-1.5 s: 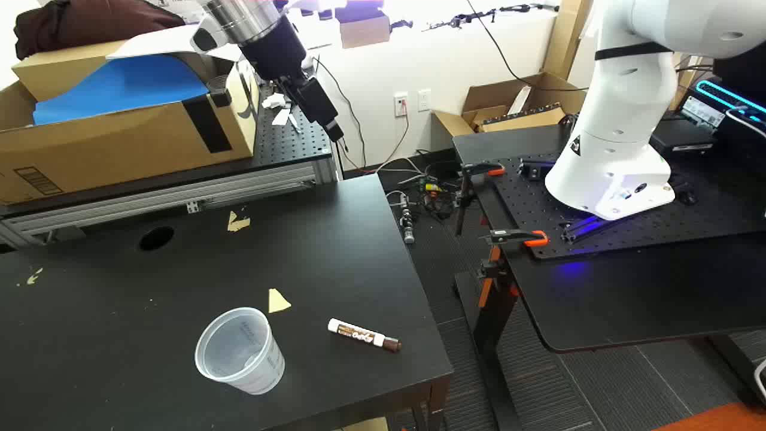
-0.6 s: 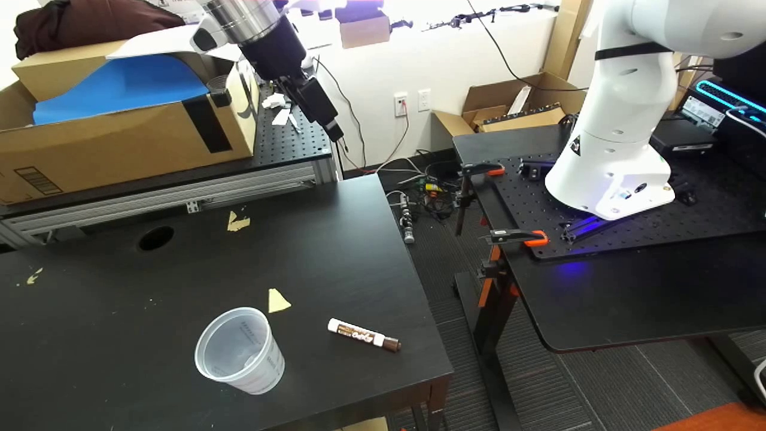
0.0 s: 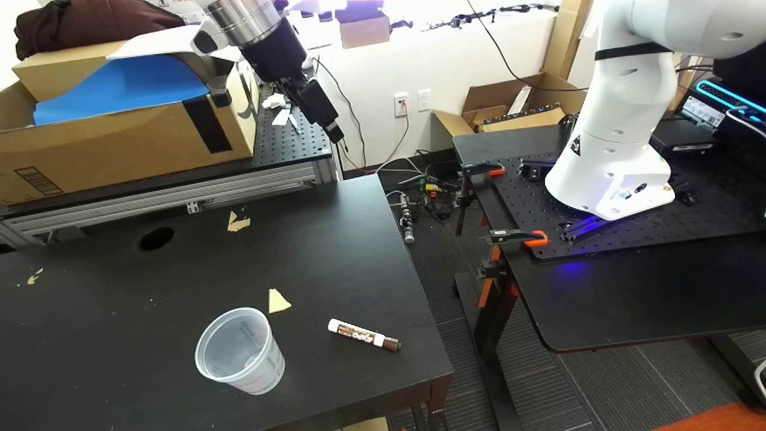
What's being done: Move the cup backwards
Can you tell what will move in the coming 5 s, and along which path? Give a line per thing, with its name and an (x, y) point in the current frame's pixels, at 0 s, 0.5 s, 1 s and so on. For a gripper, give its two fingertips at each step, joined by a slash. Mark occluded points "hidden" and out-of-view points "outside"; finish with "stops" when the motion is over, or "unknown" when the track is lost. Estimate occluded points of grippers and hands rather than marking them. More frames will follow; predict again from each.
gripper: (314, 122)/(336, 139) (317, 123)/(342, 140) (300, 117)/(330, 136) (270, 175)/(303, 198) (250, 222)/(291, 244) (236, 253)/(281, 274) (213, 271)/(255, 294) (211, 292)/(250, 320) (217, 296)/(255, 324) (220, 298)/(257, 326) (212, 305)/(249, 334)

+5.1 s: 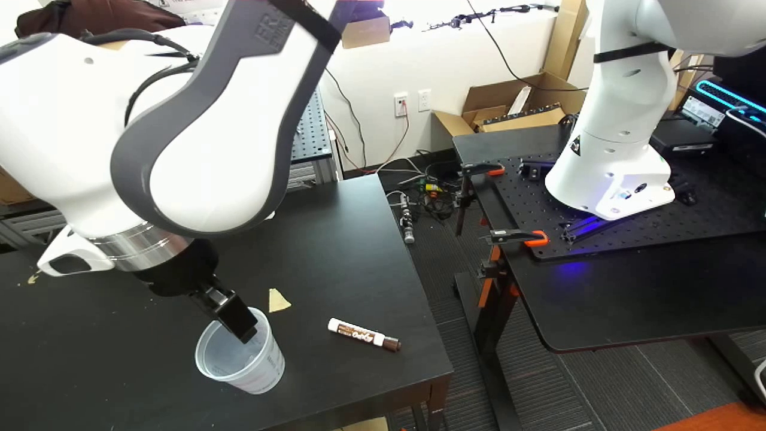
clear plastic cup: (241, 351) (241, 351) (237, 348) (227, 340) (218, 333) (208, 299) (211, 261) (231, 243) (253, 233) (263, 226) (265, 221)
gripper: (211, 305)/(248, 334) (217, 314)/(241, 333) (222, 326)/(224, 328) (213, 325)/(215, 327) (206, 311)/(207, 313) (188, 265)/(189, 268) (203, 231)/(203, 232) (229, 217)/(229, 218) (251, 209)/(251, 210) (263, 201)/(263, 202) (267, 190)/(267, 191)

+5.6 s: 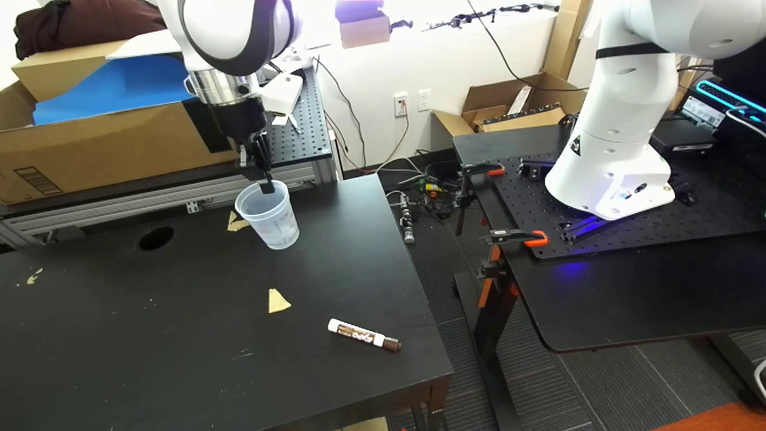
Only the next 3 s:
gripper: (269, 190)/(269, 191) (272, 186)/(268, 197) (271, 175)/(260, 199) (266, 167)/(256, 192) (272, 170)/(271, 199) (283, 190)/(294, 222) (284, 197)/(298, 230)

